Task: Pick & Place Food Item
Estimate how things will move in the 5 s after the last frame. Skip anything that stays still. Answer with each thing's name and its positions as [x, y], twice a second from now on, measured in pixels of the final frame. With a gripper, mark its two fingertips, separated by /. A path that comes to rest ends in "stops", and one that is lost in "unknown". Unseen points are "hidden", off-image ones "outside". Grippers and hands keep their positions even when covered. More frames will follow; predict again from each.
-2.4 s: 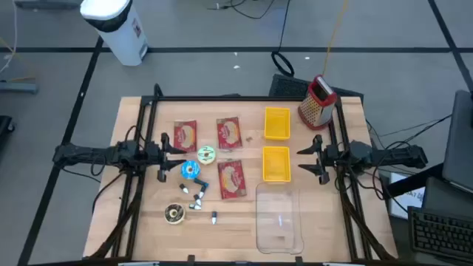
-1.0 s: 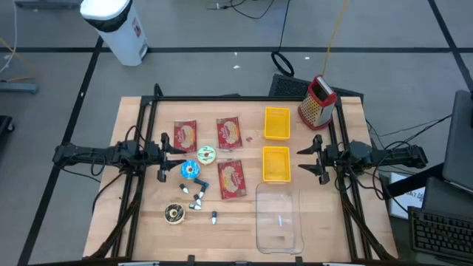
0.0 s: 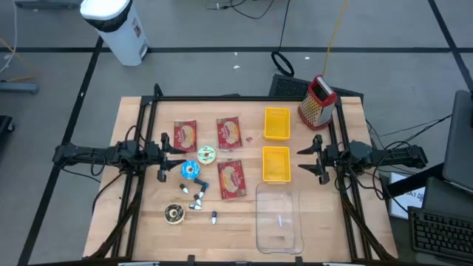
red popcorn packet: [185, 137] [185, 137] [185, 137] [185, 137] [185, 137] [185, 136] [187, 132] [199, 119] [222, 127] [238, 138] [248, 143]
robot's left gripper: [187, 153]/[187, 160] [179, 138]/[180, 146] [172, 122]/[175, 127] [172, 123]/[181, 126] [177, 131]/[187, 131] [177, 136]/[188, 136] [185, 134]/[186, 134] [197, 118]/[197, 118] [222, 128]/[222, 128] [237, 138]/[237, 138] [252, 145]/[252, 145]
robot's right gripper: [296, 168]/[295, 157] [296, 168]/[295, 157] [296, 168]/[295, 157] [296, 168]/[295, 157] [296, 168]/[295, 157] [296, 168]/[295, 157] [296, 168]/[295, 157] [296, 168]/[295, 157] [301, 163]/[298, 153] [298, 152]/[298, 142] [281, 149]/[283, 140]

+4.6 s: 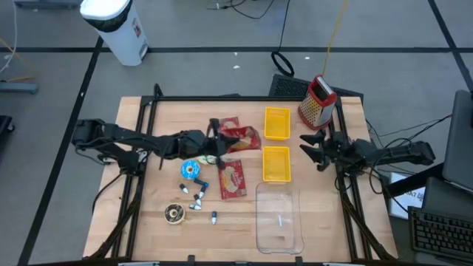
red popcorn packet: [241, 140] [250, 144] [253, 144] [252, 144] [251, 143] [256, 156] [269, 195] [279, 225] [277, 224] [276, 222] [274, 221]
robot's left gripper: [241, 139]/[241, 139] [253, 145]/[253, 146] [252, 144]/[252, 145] [251, 145]/[251, 145] [251, 141]/[252, 148] [238, 137]/[241, 154] [233, 133]/[236, 149] [232, 131]/[235, 146] [232, 131]/[235, 146] [231, 131]/[235, 146] [228, 127]/[233, 141]
robot's right gripper: [297, 148]/[297, 140] [276, 149]/[278, 139] [263, 147]/[266, 138] [264, 147]/[265, 145] [264, 144]/[265, 143] [267, 151]/[267, 150] [280, 195]/[280, 195] [288, 220]/[288, 220] [285, 220]/[285, 218] [279, 215]/[276, 207] [279, 201]/[275, 189]

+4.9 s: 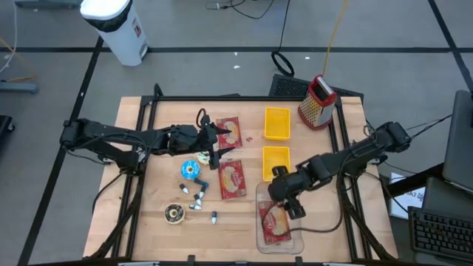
red popcorn packet: [229, 134] [229, 134] [229, 134] [230, 134] [229, 135] [234, 129] [240, 130] [242, 134] [243, 137] stops
robot's left gripper: [231, 131]/[235, 145] [218, 122]/[227, 129] [214, 126]/[223, 129] [217, 122]/[227, 126] [221, 123]/[223, 124] [226, 112]/[226, 112] [239, 124]/[239, 124] [238, 123]/[238, 123] [240, 128]/[240, 128] stops
robot's right gripper: [279, 206]/[275, 194] [284, 170]/[283, 158] [280, 159]/[282, 148] [278, 161]/[280, 151] [278, 161]/[280, 151] [277, 161]/[279, 151] [276, 157]/[278, 146] [269, 147]/[273, 138] [260, 141]/[263, 129] [247, 142]/[250, 130] [249, 140]/[252, 133]

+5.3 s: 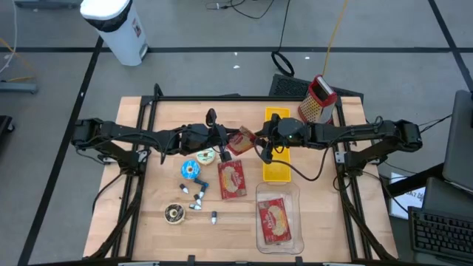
red popcorn packet: [241, 140] [243, 141] [247, 146] [266, 184] [282, 215] [282, 219] [283, 222] stops
robot's left gripper: [239, 130]/[239, 130] [239, 129]/[239, 130] [219, 116]/[224, 125] [217, 120]/[222, 129] [218, 126]/[221, 134] stops
robot's right gripper: [251, 139]/[252, 136] [252, 138]/[252, 137] [263, 143]/[263, 143] [283, 190]/[282, 189] [291, 208]/[290, 208] [289, 219]/[289, 218] [287, 219]/[287, 218] [286, 218]/[286, 218] [286, 218]/[286, 218] [286, 218]/[286, 218] [284, 221]/[282, 215]

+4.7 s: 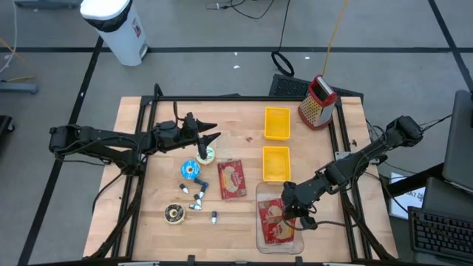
red popcorn packet: [232, 180] [232, 180] [232, 180] [232, 180] [232, 180] [234, 180] [233, 177] [232, 169] [235, 157] [236, 153] [236, 152]
robot's left gripper: [217, 125]/[221, 133] [217, 125]/[221, 133] [223, 137]/[225, 145] [228, 158]/[231, 173] [226, 154]/[229, 167] [227, 161]/[229, 174] [227, 166]/[228, 171] [227, 148]/[227, 148] [232, 141]/[232, 141] stops
robot's right gripper: [285, 220]/[284, 218] [283, 218]/[279, 211] [282, 207]/[278, 198] [277, 191]/[274, 181] [282, 180]/[280, 170] [284, 180]/[282, 171] [284, 179]/[283, 170] [284, 179]/[283, 170] [274, 162]/[274, 154] [257, 155]/[258, 143] [242, 151]/[243, 140]

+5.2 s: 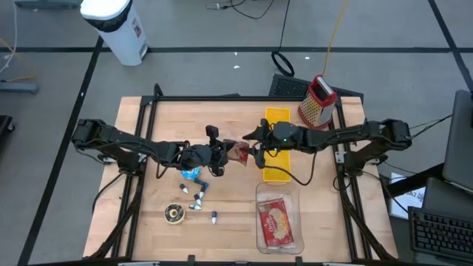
red popcorn packet: [236, 152] [236, 152] [240, 157] [249, 168] [268, 201] [277, 222] [276, 231] [275, 229] [275, 225] stops
robot's left gripper: [234, 143]/[234, 143] [234, 143]/[234, 143] [233, 142]/[233, 144] [218, 131]/[222, 143] [207, 127]/[213, 138] [206, 132]/[212, 141] [206, 132]/[212, 141] [206, 132]/[212, 141] [206, 132]/[212, 141] [206, 132]/[212, 141] [197, 143]/[204, 149]
robot's right gripper: [240, 149]/[242, 139] [241, 145]/[242, 141] [242, 144]/[242, 144] [255, 154]/[255, 154] [278, 197]/[278, 197] [287, 214]/[287, 214] [282, 224]/[282, 224] [283, 219]/[283, 219] [283, 220]/[282, 212] [279, 195]/[283, 182] [278, 166]/[283, 155]

